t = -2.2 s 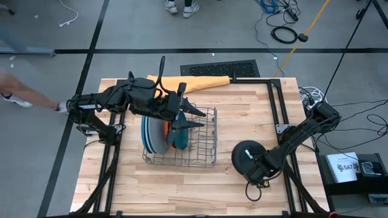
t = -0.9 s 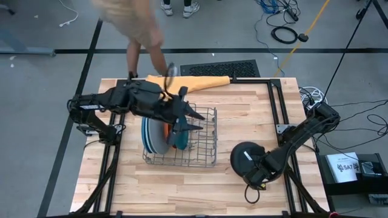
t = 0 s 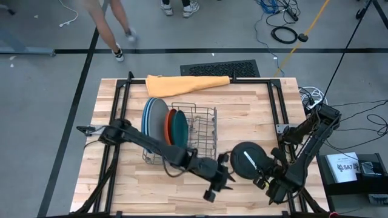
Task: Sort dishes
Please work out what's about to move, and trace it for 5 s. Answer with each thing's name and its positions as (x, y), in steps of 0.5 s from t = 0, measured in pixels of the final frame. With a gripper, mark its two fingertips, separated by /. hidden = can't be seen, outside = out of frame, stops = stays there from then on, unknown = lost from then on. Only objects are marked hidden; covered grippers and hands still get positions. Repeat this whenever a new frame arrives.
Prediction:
black plate with white stripe: (249, 160) (248, 160) (248, 160) (244, 164) (240, 168) stops
robot's left gripper: (235, 181)/(232, 188) (233, 190)/(232, 197) (229, 191)/(227, 198) (232, 183)/(231, 189) (227, 178)/(223, 182) (229, 177)/(224, 181) (229, 175)/(223, 181) (230, 175)/(224, 181) (231, 172)/(225, 178) (233, 170)/(228, 176) (233, 170)/(228, 176)
robot's right gripper: (257, 165)/(258, 162) (258, 162)/(260, 160) (261, 158)/(263, 156) (250, 172)/(252, 170) (245, 180)/(246, 178) (242, 181)/(243, 179) (243, 175)/(244, 173) (258, 160)/(259, 159) (256, 161)/(256, 161) stops

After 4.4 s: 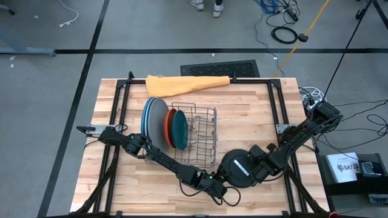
black plate with white stripe: (239, 168) (239, 168) (239, 167) (240, 168) (242, 168) (250, 158) stops
wire dish rack: (181, 135) (181, 135) (181, 135) (181, 135) (181, 135) (181, 135) (181, 134) (183, 129) stops
robot's left gripper: (233, 170)/(228, 176) (233, 170)/(228, 176) (233, 170)/(228, 176) (234, 171)/(229, 177) (234, 172)/(229, 178) (234, 167)/(230, 173) (237, 162)/(233, 168) (240, 152)/(236, 158) (238, 157)/(232, 162) stops
robot's right gripper: (256, 161)/(256, 161) (255, 159)/(255, 159) (255, 159)/(255, 159) (255, 158)/(255, 158) (257, 162)/(257, 161) (247, 172)/(248, 167) (252, 156)/(257, 150) (257, 156)/(262, 149) (259, 156)/(265, 150) (260, 148)/(265, 145) (257, 150)/(258, 149)

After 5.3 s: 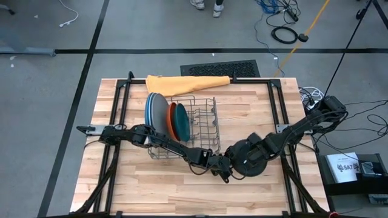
black plate with white stripe: (249, 158) (250, 157) (250, 157) (246, 161) (241, 167) (238, 171) (236, 171) (236, 172) (240, 171) stops
robot's left gripper: (238, 156)/(232, 160) (239, 154)/(233, 159) (239, 155)/(234, 160) (234, 156)/(229, 161) (227, 167)/(220, 171) (223, 174)/(214, 178) (225, 172)/(216, 175) (228, 169)/(221, 173) (233, 166)/(226, 171) stops
robot's right gripper: (256, 151)/(256, 151) (257, 143)/(257, 143) (268, 148)/(268, 148) (263, 154)/(263, 154) (258, 157)/(258, 157) (253, 159)/(253, 159) (250, 159)/(250, 159) (250, 160)/(250, 160) (253, 159)/(253, 159) stops

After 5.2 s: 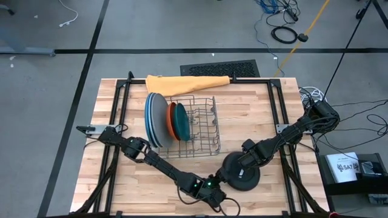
black plate with white stripe: (241, 171) (242, 172) (242, 172) (242, 173) (241, 176) (236, 181) (232, 184) (230, 185) stops
robot's left gripper: (233, 168)/(228, 172) (234, 169)/(230, 173) (235, 169)/(230, 174) (235, 170)/(230, 175) (235, 174)/(229, 178) (231, 177)/(223, 183) (228, 179)/(220, 186) (228, 177)/(220, 184) (223, 179)/(219, 188) (209, 183)/(209, 184) (204, 185)/(204, 185)
robot's right gripper: (253, 160)/(253, 160) (254, 160)/(254, 160) (254, 160)/(254, 160) (254, 160)/(254, 160) (252, 162)/(252, 162) (246, 165)/(246, 165) (241, 169)/(241, 169) (239, 167)/(239, 167) (237, 162)/(237, 162) (242, 167)/(242, 167) (251, 174)/(251, 174)

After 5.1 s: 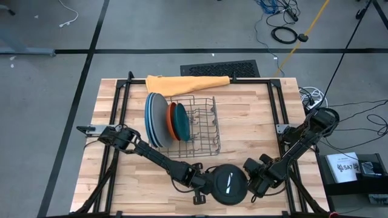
black plate with white stripe: (229, 185) (230, 186) (232, 183) (235, 181) (235, 181) (228, 181) (213, 181) (197, 182) (187, 181) stops
robot's left gripper: (206, 185)/(206, 186) (212, 186)/(212, 187) (215, 184)/(215, 184) (221, 178)/(221, 178) (210, 180)/(210, 181) (217, 178)/(217, 179) (218, 182)/(218, 182) (221, 179)/(221, 180) (202, 183)/(202, 183) (185, 189)/(185, 189) (171, 189)/(173, 197)
robot's right gripper: (251, 175)/(251, 175) (246, 180)/(246, 180) (246, 172)/(246, 172) (242, 172)/(242, 172) (256, 177)/(256, 177) (253, 184)/(253, 184) (250, 179)/(250, 179) (245, 180)/(245, 180) (232, 186)/(232, 186) (217, 187)/(218, 186) (212, 190)/(212, 181)

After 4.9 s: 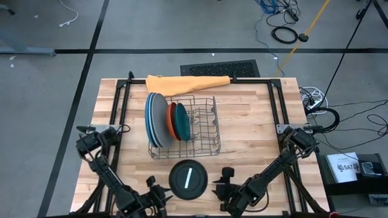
black plate with white stripe: (188, 179) (188, 179) (187, 179) (187, 177) (187, 177) (193, 176) (216, 169) (216, 170) (218, 170) (209, 184) (206, 192)
teal plate: (182, 122) (182, 122) (182, 122) (181, 121) (181, 121) (181, 121) (181, 121) (181, 121) (182, 115) stops
robot's left gripper: (172, 190)/(174, 196) (166, 179)/(170, 190) (166, 178)/(168, 190) (169, 176)/(171, 188) (173, 176)/(175, 188) (174, 175)/(175, 188) (181, 173)/(182, 185) (184, 169)/(186, 182) (192, 165)/(194, 176) (192, 172)/(193, 184) (189, 180)/(188, 193)
robot's right gripper: (212, 189)/(213, 182) (211, 187)/(211, 176) (209, 185)/(208, 173) (205, 180)/(204, 167) (204, 180)/(203, 168) (205, 181)/(203, 168) (202, 184)/(200, 171) (225, 173)/(226, 160) (229, 172)/(231, 159) (218, 187)/(217, 174) (225, 187)/(225, 174)

